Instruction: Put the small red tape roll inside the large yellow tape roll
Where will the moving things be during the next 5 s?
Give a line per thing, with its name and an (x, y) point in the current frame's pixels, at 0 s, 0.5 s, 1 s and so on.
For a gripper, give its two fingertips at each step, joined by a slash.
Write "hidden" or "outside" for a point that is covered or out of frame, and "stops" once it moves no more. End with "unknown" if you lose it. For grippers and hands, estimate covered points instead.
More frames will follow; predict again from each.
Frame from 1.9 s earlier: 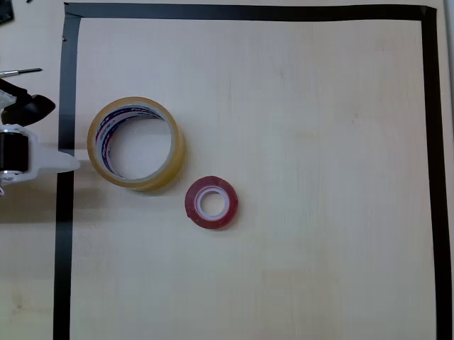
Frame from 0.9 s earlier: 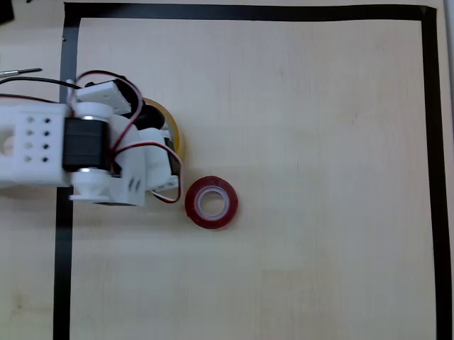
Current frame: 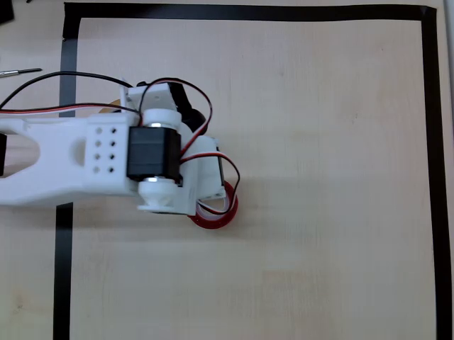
small red tape roll: (211, 203) (211, 203) (211, 203) (212, 202) (210, 200) (208, 200) (206, 200) (204, 200) hidden (183, 198) hidden
gripper: (191, 189)/(191, 189) (171, 196)/(171, 196) (162, 192)/(164, 192) (162, 191)/(195, 186) (168, 189)/(201, 183) (169, 193)/(198, 188) (164, 206)/(197, 201) (161, 206)/(177, 204) (163, 204)/(163, 204) (187, 193)/(187, 193) (183, 209)/(215, 204)

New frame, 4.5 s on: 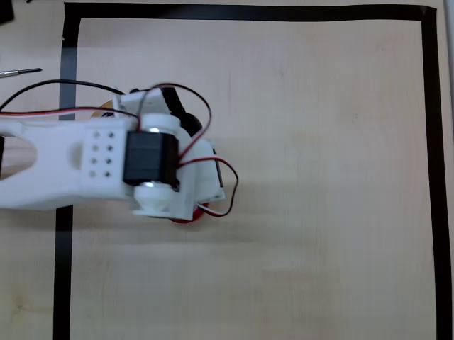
small red tape roll: (183, 198) hidden hidden hidden hidden (211, 193) (209, 191) hidden hidden (216, 197) (216, 197)
gripper: (187, 193)/(187, 193) (183, 209)/(215, 204) (179, 207)/(186, 206) (168, 209)/(168, 209) (213, 204)/(213, 204) (235, 196)/(235, 196) (212, 196)/(243, 189) (196, 209)/(196, 209) (224, 207)/(224, 207) (237, 205)/(237, 205) (223, 198)/(257, 190)

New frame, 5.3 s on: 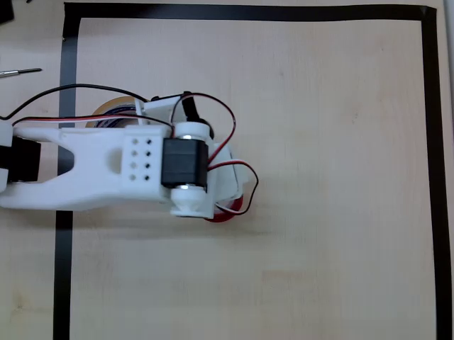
small red tape roll: (216, 197) (215, 200) (214, 199) (214, 199) (213, 199) (211, 198) (219, 187) (215, 185) stops
gripper: (200, 194)/(238, 185) (182, 198)/(220, 191) (177, 206)/(216, 200) (175, 208)/(214, 203) (172, 212)/(207, 207) (180, 211)/(190, 210) (206, 189)/(216, 187) (128, 163)/(128, 163) (148, 188)/(179, 183) (174, 199)/(210, 195) (169, 201)/(202, 197)

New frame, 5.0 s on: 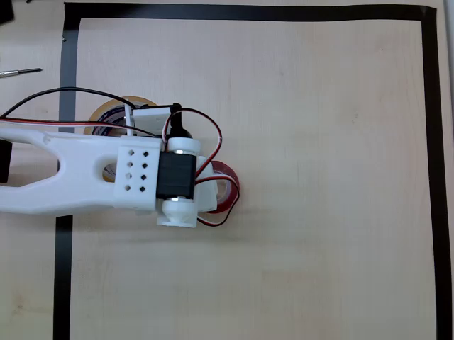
small red tape roll: (214, 187) (206, 189) (198, 191) (201, 192) (202, 192) (202, 192) (202, 192) (202, 192) (204, 191) (209, 191) (209, 191)
gripper: (169, 201)/(202, 197) (174, 201)/(181, 200) (185, 198)/(185, 198) (198, 187)/(201, 186) (203, 190)/(234, 184) (213, 186)/(238, 181) (214, 188)/(235, 183) (205, 193)/(240, 185) (207, 197)/(241, 189) (224, 197)/(251, 188) (212, 196)/(237, 188)

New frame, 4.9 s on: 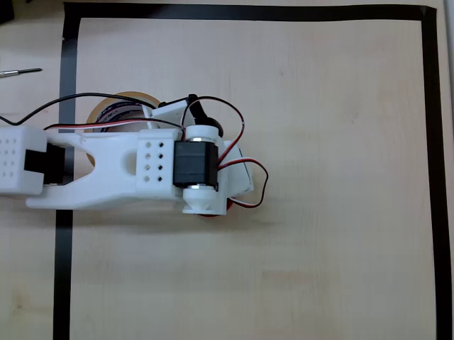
small red tape roll: (209, 191) hidden (184, 198) (181, 199) (178, 200) (175, 201) (175, 201) (175, 201) (169, 203) hidden (162, 205)
gripper: (213, 196)/(238, 188) (211, 198)/(219, 195) (199, 202)/(207, 199) (183, 202)/(183, 202) (167, 227)/(188, 224) (147, 218)/(173, 214) (138, 214)/(162, 210) (139, 209)/(165, 203) (141, 206)/(145, 205) (159, 204)/(159, 204) (158, 192)/(158, 192)

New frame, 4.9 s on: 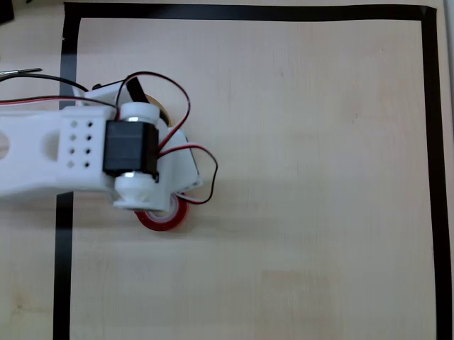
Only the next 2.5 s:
small red tape roll: (162, 205) (162, 205) (162, 205) (162, 205) (162, 205) (172, 204)
gripper: (159, 188)/(159, 188) (131, 207)/(156, 201) (122, 211)/(150, 204) (123, 221)/(153, 214) (127, 223)/(158, 215) (136, 225)/(171, 214)

